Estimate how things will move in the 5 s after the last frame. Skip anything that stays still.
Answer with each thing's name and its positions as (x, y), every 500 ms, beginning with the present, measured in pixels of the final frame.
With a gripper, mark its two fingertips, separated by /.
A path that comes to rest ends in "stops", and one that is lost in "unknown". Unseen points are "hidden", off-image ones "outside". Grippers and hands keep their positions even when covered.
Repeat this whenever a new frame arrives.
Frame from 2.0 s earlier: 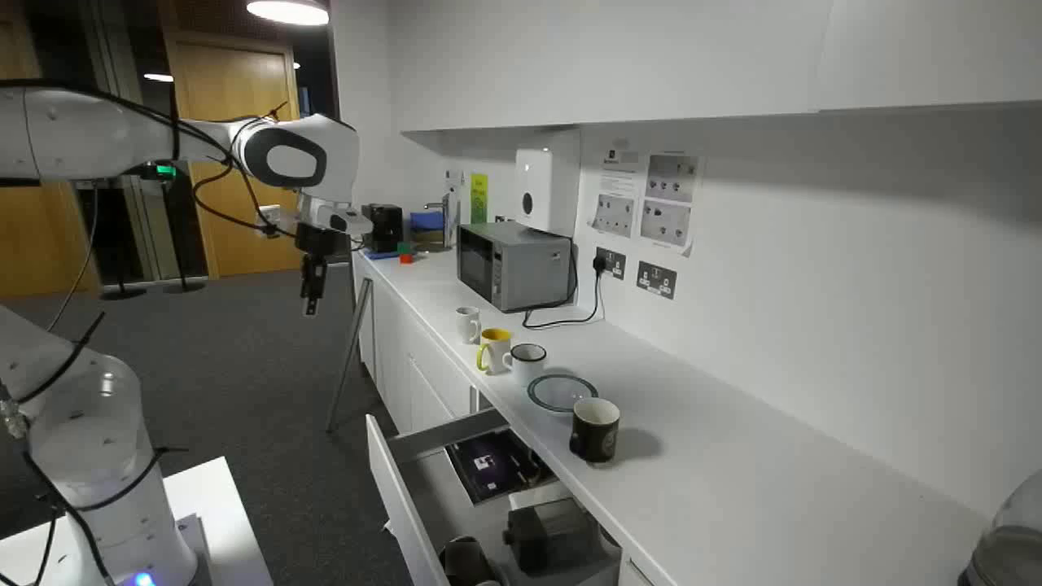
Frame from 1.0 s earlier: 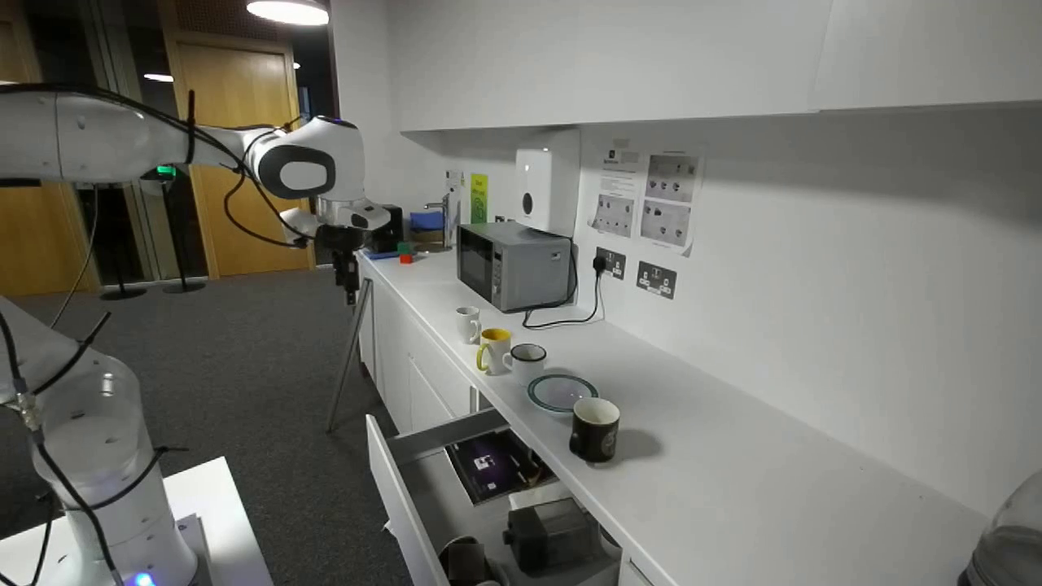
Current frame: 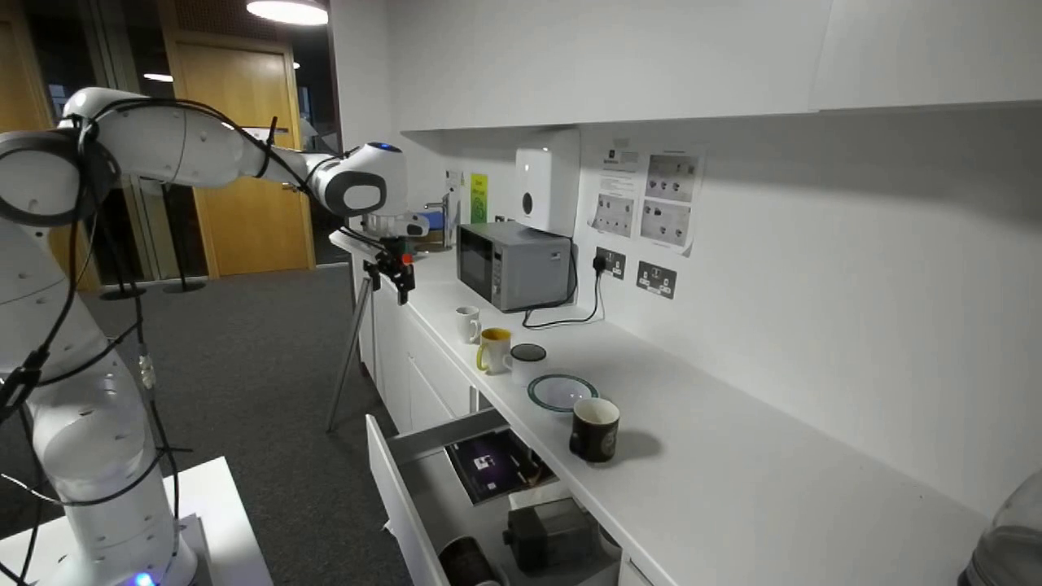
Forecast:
gripper: (403, 304)/(379, 291) (414, 313)/(391, 297) (415, 313)/(392, 297) (424, 313)/(401, 297) (445, 323)/(421, 308) (462, 328)/(438, 313) (468, 328)/(444, 313) (474, 332)/(451, 316) (476, 340)/(452, 323) (473, 348)/(449, 331) (481, 349)/(457, 333)

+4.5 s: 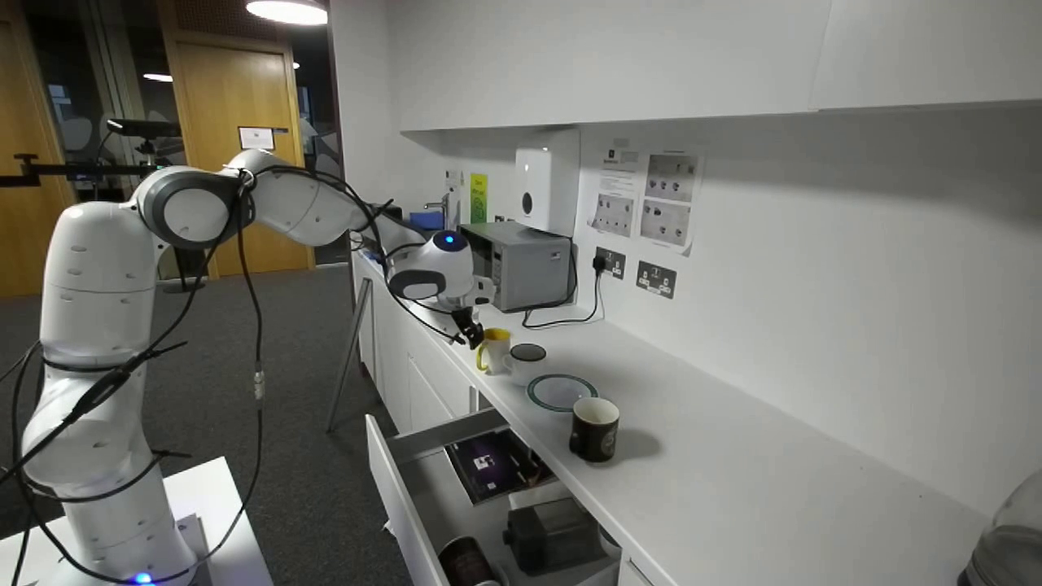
gripper: (474, 348)/(450, 331) (481, 349)/(457, 333) (481, 349)/(457, 334) (481, 349)/(457, 334) (481, 349)/(457, 334) (481, 349)/(456, 334) (480, 353)/(456, 337) (486, 351)/(460, 338) (487, 353)/(465, 342) (481, 352)/(474, 348) (480, 351)/(475, 349)

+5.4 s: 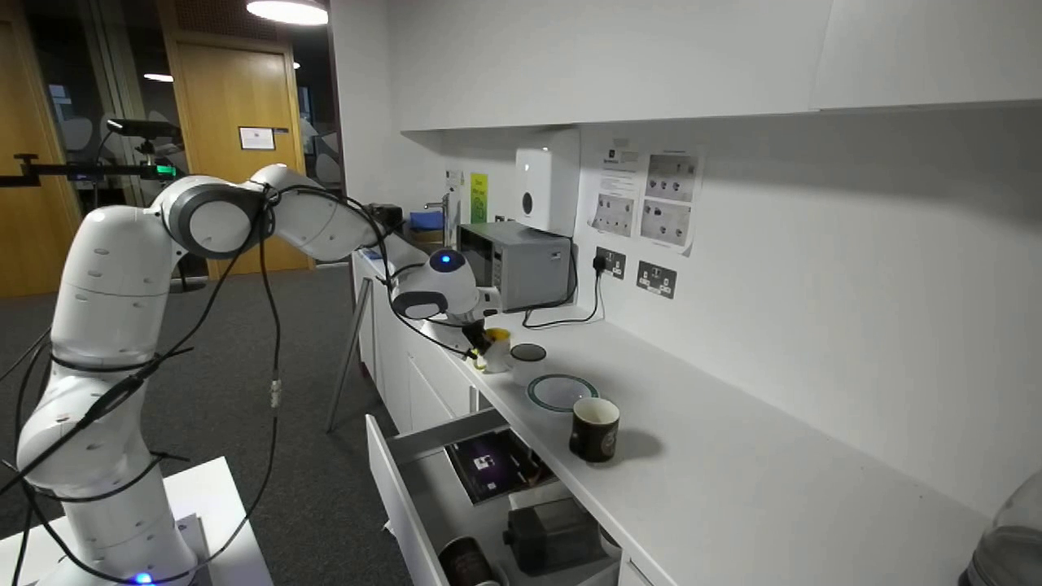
white mug with yellow interior and handle: (493, 352) (500, 355) (497, 340) (484, 362) (471, 383) (459, 389) (453, 396) (455, 403) (459, 408) (463, 413) (468, 419)
gripper: (483, 353)/(478, 351) (489, 360)/(484, 356) (484, 345)/(480, 341) (468, 365)/(464, 361) (454, 389)/(450, 384) (444, 390)/(439, 385) (438, 400)/(434, 395) (440, 405)/(436, 400) (444, 410)/(440, 405) (453, 413)/(448, 409) (457, 419)/(452, 414)

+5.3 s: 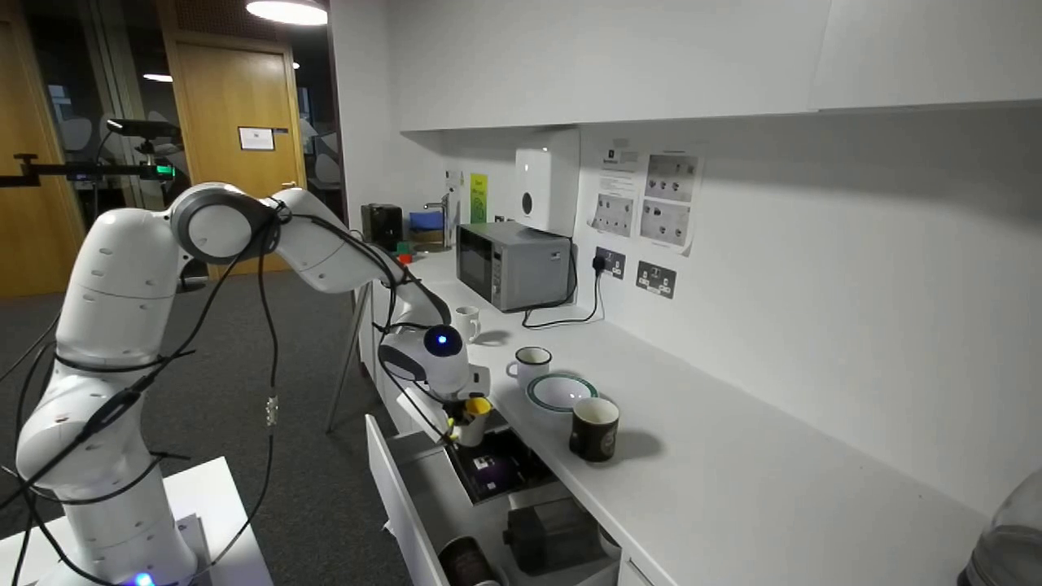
gripper: (458, 424)/(454, 419) (457, 431)/(452, 426) (455, 433)/(451, 428) (454, 433)/(450, 429) (455, 434)/(450, 430) (461, 437)/(447, 423) (468, 436)/(445, 414) (483, 418)/(459, 396) (498, 390)/(477, 365) (498, 378)/(481, 351) (490, 377)/(475, 350)

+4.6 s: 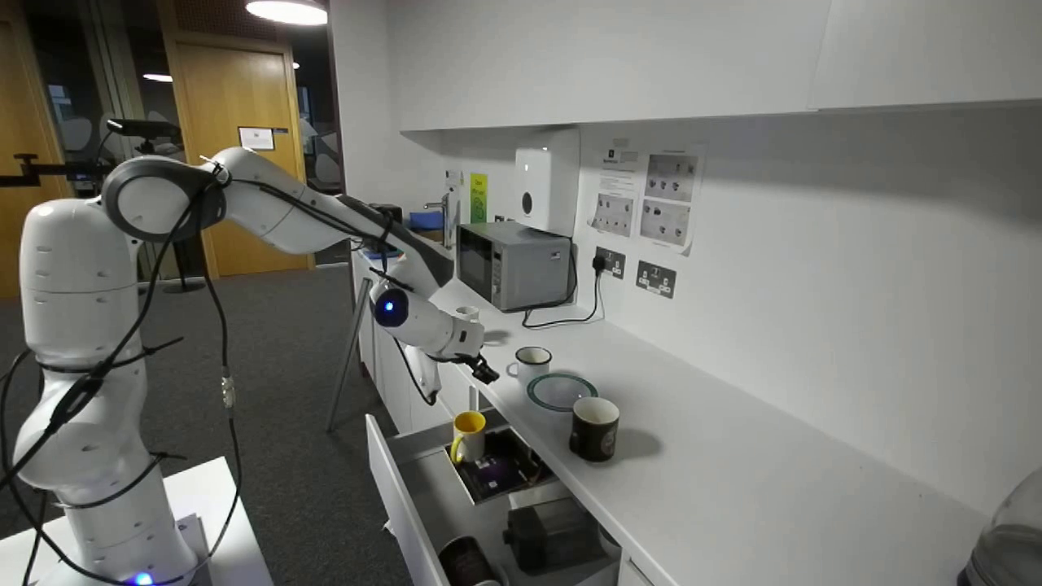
gripper: (496, 378)/(480, 351) (490, 376)/(475, 350) (489, 373)/(475, 347) (481, 376)/(468, 352) (480, 377)/(467, 352) (480, 377)/(467, 352) (480, 379)/(467, 354) (485, 377)/(472, 352) (498, 367)/(484, 343) (511, 364)/(497, 341) (517, 362)/(505, 340)

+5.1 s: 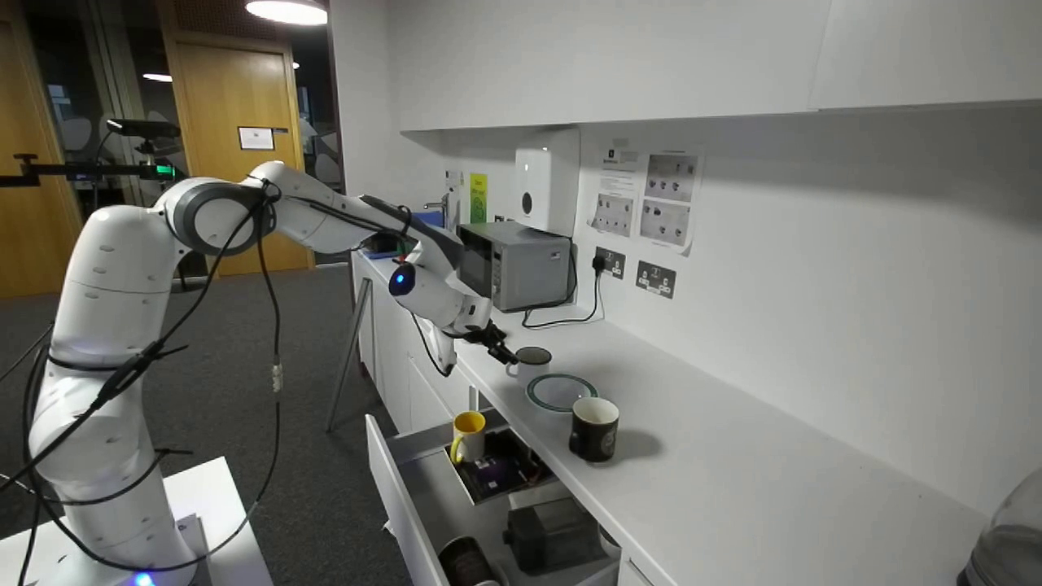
gripper: (518, 362)/(505, 340) (516, 364)/(504, 342) (512, 364)/(499, 342) (511, 372)/(499, 351) (514, 368)/(501, 347) (515, 367)/(501, 347) (517, 375)/(506, 358) (516, 371)/(512, 365) stops

